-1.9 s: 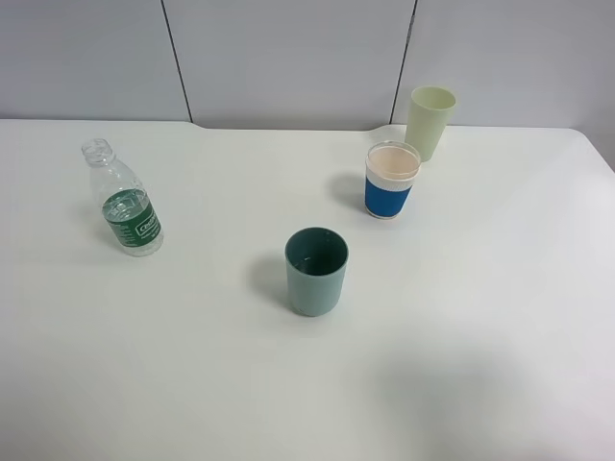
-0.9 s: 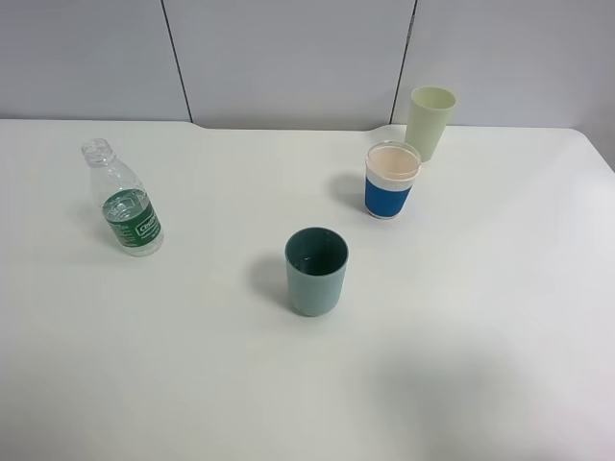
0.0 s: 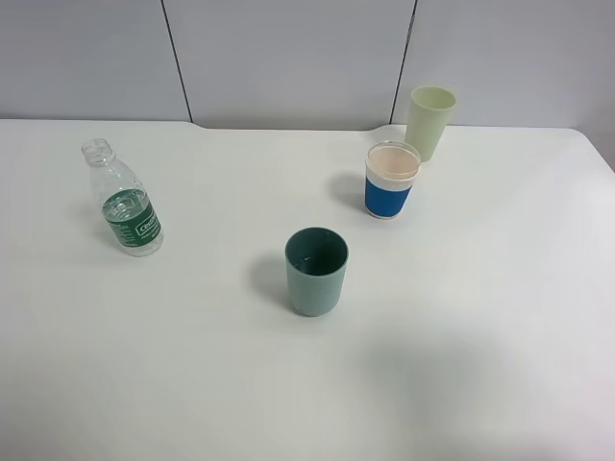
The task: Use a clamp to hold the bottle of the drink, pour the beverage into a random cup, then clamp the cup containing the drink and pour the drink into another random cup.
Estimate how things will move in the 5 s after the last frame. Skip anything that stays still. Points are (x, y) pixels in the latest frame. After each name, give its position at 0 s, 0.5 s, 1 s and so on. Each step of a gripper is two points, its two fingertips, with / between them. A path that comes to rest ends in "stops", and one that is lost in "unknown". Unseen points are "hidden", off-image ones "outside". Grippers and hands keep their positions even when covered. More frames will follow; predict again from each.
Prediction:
black robot gripper: outside (582, 181)/(588, 161) (475, 169)/(480, 157) (386, 199)/(444, 139) (365, 226)/(431, 148) (365, 263)/(427, 189) (367, 304)/(423, 235) (351, 325)/(402, 258) (325, 333)/(370, 263) (307, 326)/(351, 256) (294, 314)/(337, 246)

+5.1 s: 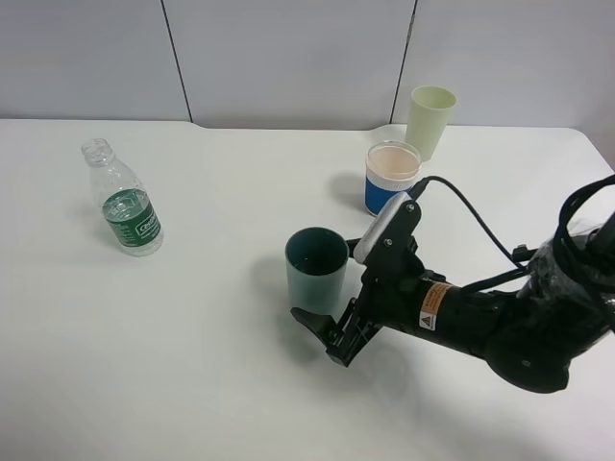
teal plastic cup: (316, 271) (316, 271) (317, 271) (320, 254) (340, 216) (377, 172) (409, 134) (443, 109) (476, 98) (487, 90) (475, 93)
black robot gripper: (291, 311)/(333, 243) (298, 300)/(331, 253) (298, 299)/(331, 254) (300, 283)/(335, 239) (316, 244)/(356, 203) (348, 199)/(392, 160) (380, 155)/(425, 121) (416, 130)/(459, 97) (452, 124)/(492, 84) (464, 117)/(503, 76) (453, 120)/(490, 76)

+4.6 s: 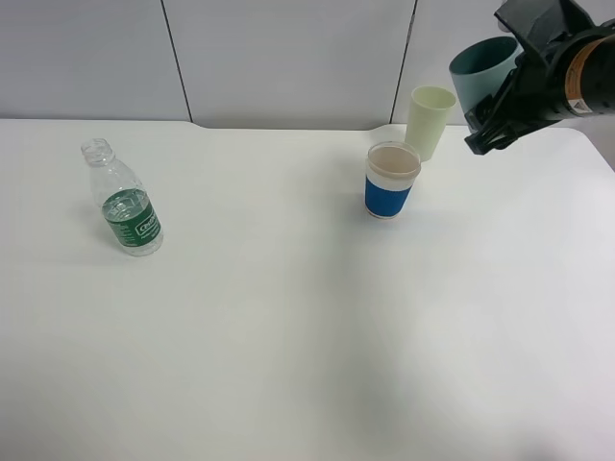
teal plastic cup: (488, 88) (471, 94) (455, 100) (459, 97) (463, 93) (464, 90) (465, 87) (465, 85) (466, 83) (466, 81) (466, 78)
black robot gripper: (465, 115)/(504, 74) (450, 122)/(486, 77) (435, 128)/(469, 80) (440, 128)/(471, 76) (446, 130)/(472, 70) (451, 134)/(470, 64) (454, 135)/(469, 59) (456, 135)/(469, 56) (458, 134)/(468, 53) (461, 134)/(468, 50) (462, 131)/(466, 46)

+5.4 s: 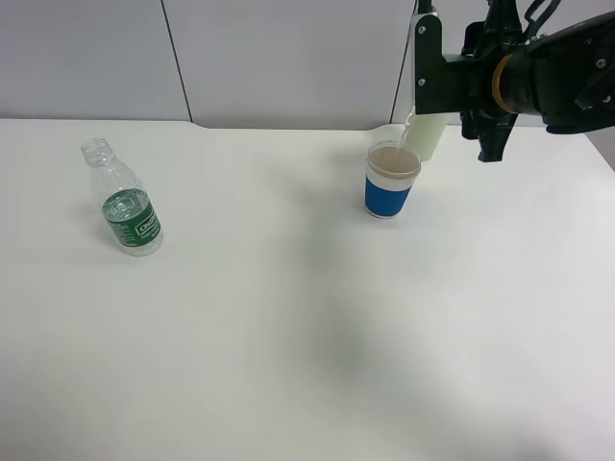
teal plastic cup: (466, 78) (466, 78) (465, 81) (464, 83) (464, 85) (463, 85) (461, 87) (441, 81) (364, 73) (284, 32) (246, 66)
black robot gripper: (463, 131)/(466, 45) (464, 131)/(465, 45) (469, 133)/(461, 46) (474, 134)/(456, 46) (478, 134)/(451, 48) (482, 134)/(448, 49) (481, 134)/(447, 51) (434, 132)/(454, 55) (346, 102)/(383, 57) (256, 46)/(300, 15) (217, 87)/(263, 53)

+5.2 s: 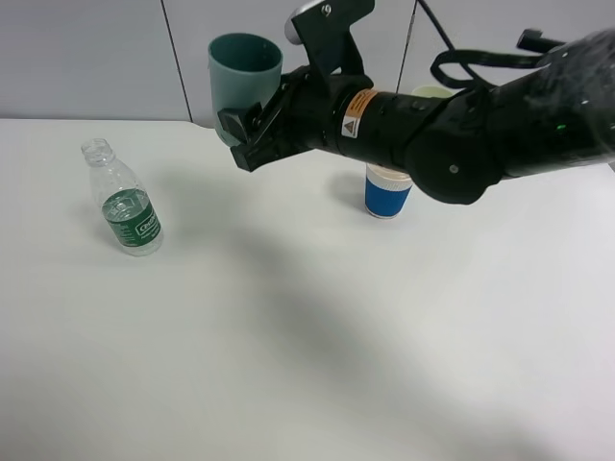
teal plastic cup: (245, 89) (241, 149) (241, 195) (245, 212) stops
black robot gripper: (218, 114)/(261, 79) (221, 172)/(258, 136) (225, 216)/(257, 180) (228, 231)/(259, 195) (223, 223)/(260, 182) (213, 201)/(264, 148) (274, 145)/(311, 107) (354, 79)/(369, 65) (482, 42)/(487, 31) outside outside

